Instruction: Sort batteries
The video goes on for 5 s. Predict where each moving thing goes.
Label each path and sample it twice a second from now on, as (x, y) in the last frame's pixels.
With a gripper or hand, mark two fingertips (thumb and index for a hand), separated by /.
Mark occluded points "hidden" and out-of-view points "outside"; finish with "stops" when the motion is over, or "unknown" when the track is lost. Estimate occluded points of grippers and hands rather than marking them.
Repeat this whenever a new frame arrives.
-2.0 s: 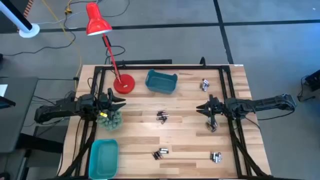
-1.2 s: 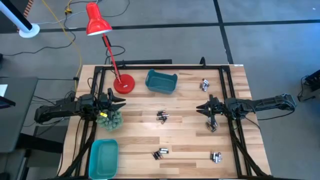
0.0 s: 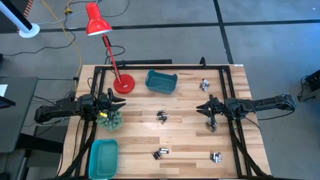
dark teal bin: (162, 82) (162, 82) (162, 82) (162, 82) (162, 82) (162, 82) (162, 82) (162, 82) (162, 82) (161, 85) (155, 88)
robot's left gripper: (126, 101)/(126, 104) (126, 101)/(126, 104) (125, 95)/(126, 97) (138, 88)/(139, 90) (153, 90)/(154, 93) (156, 89)/(157, 94) (157, 85)/(156, 90) (157, 87)/(156, 91) (157, 88)/(156, 92) (151, 89)/(151, 89) (139, 90)/(139, 90)

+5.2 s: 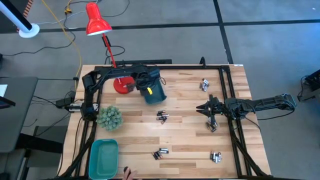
dark teal bin: (153, 89) (156, 87) (154, 88) (155, 88) (156, 87) (156, 87) (157, 87) stops
human hand: (122, 179)/(129, 168) (123, 177)/(130, 163) (119, 178)/(129, 162) (116, 177)/(126, 163) (116, 177)/(125, 164) (117, 177)/(126, 164) (117, 179)/(127, 169) (118, 179)/(127, 172) (119, 179)/(127, 173) outside outside
robot's left gripper: (142, 88)/(142, 88) (143, 87)/(143, 87) (143, 87)/(143, 87) (145, 87)/(145, 87) (143, 87)/(143, 88) (145, 87)/(144, 87) (145, 88)/(144, 88) (146, 88)/(144, 89) (146, 85)/(144, 87) (141, 88)/(142, 90) (134, 88)/(135, 89)

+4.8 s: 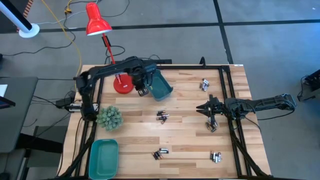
robot's left gripper: (138, 89)/(139, 90) (126, 89)/(127, 90) (116, 91)/(117, 92) (115, 93)/(117, 95) (111, 94)/(115, 96) (108, 111)/(113, 111) (108, 129)/(113, 129) (104, 139)/(108, 143) (103, 137)/(105, 143) (103, 135)/(104, 141) (105, 139)/(105, 143)
robot's right gripper: (196, 111)/(196, 107) (196, 111)/(196, 107) (196, 110)/(196, 107) (196, 108)/(196, 105) (196, 104)/(197, 101) stops

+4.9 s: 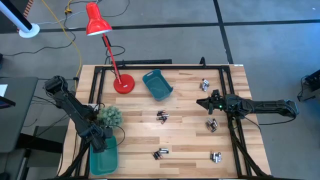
dark teal bin: (158, 85) (158, 85) (158, 85) (158, 85) (158, 85) (160, 85) (163, 85) (169, 85) (174, 85) stops
turquoise green bin: (103, 156) (108, 163) (120, 138) (132, 114) (137, 99) (138, 90) (140, 85) (144, 86) (147, 88) stops
human hand: outside outside outside outside outside outside (115, 177)/(121, 169) (118, 178)/(124, 170) (120, 179)/(126, 172) stops
robot's left gripper: (104, 136)/(104, 141) (106, 147)/(106, 147) (112, 146)/(112, 146) (126, 107)/(126, 107) (126, 90)/(126, 90) (129, 79)/(129, 79) (140, 74)/(140, 74) (146, 76)/(146, 76) (144, 78)/(144, 78) (145, 80)/(145, 80) (145, 79)/(145, 81)
robot's right gripper: (196, 102)/(197, 100) (196, 100)/(197, 99) (197, 96)/(197, 95) (194, 99)/(195, 97) (193, 98)/(194, 96) (194, 92)/(195, 91) stops

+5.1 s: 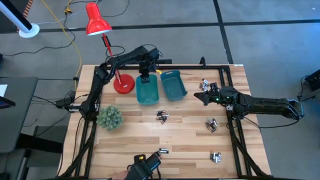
robot's left gripper: (144, 78)/(145, 80) (143, 74)/(144, 76) (144, 69)/(145, 71) (155, 85)/(156, 87) (151, 101)/(152, 104) (150, 99)/(151, 102) (146, 92)/(147, 95) (143, 88)/(144, 91) stops
robot's right gripper: (194, 94)/(195, 93) (194, 91)/(195, 90) (195, 87)/(196, 86) (199, 87)/(201, 85) (199, 88)/(201, 86) (197, 88)/(199, 86) (207, 86)/(210, 85) (207, 81)/(210, 79) (202, 79)/(206, 77) stops

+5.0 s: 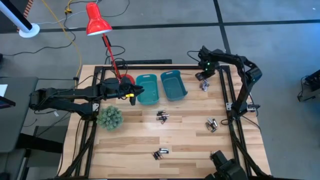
silver and black battery: (206, 82) (206, 82) (206, 82) (206, 82) (206, 82) (206, 82) (206, 82) (205, 82) (207, 80) (206, 75) (183, 80)
robot's right gripper: (204, 80)/(207, 78) (205, 80)/(207, 78) (204, 76)/(207, 75) (205, 80)/(208, 78) (206, 81)/(208, 80) (206, 81)/(209, 79) (204, 82)/(207, 80) (205, 81)/(206, 81) (207, 79)/(207, 79) (203, 75)/(204, 75) (179, 77)/(179, 77)

